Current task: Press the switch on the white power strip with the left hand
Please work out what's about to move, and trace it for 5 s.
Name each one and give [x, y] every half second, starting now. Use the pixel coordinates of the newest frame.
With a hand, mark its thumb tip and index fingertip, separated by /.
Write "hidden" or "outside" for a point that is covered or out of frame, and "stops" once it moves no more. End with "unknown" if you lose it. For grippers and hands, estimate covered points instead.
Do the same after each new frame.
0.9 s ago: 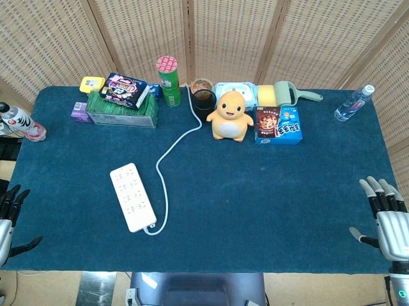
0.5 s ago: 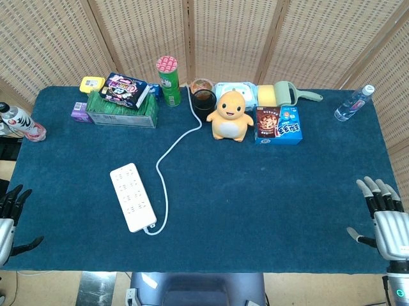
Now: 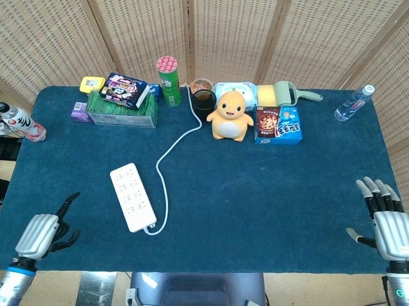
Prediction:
left robot hand: [79, 231]/[79, 193] [103, 232]/[107, 206] [120, 234]/[128, 215] [125, 235]/[133, 217] [128, 234]/[136, 217] [130, 234]/[137, 217] [131, 233]/[137, 217] [131, 233]/[138, 216] [132, 233]/[139, 217] [132, 233]/[138, 216] [101, 229]/[101, 199]

